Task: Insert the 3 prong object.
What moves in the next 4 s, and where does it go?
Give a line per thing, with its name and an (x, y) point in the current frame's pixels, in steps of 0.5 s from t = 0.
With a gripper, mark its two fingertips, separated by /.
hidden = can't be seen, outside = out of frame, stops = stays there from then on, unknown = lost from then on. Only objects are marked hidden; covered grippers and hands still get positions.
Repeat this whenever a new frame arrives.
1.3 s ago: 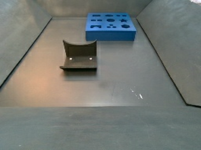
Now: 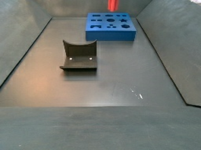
red three-prong peg: (113, 2) (114, 6) (113, 9) (112, 11) (112, 13) (112, 15) (112, 18) (113, 21) (113, 23)
robot gripper: outside (107, 1)/(121, 3) (107, 5)/(120, 7) (107, 9)/(119, 11) (107, 11)/(118, 14) (107, 13)/(118, 16) (107, 17)/(117, 20) (108, 21)/(117, 24) (108, 23)/(117, 27)

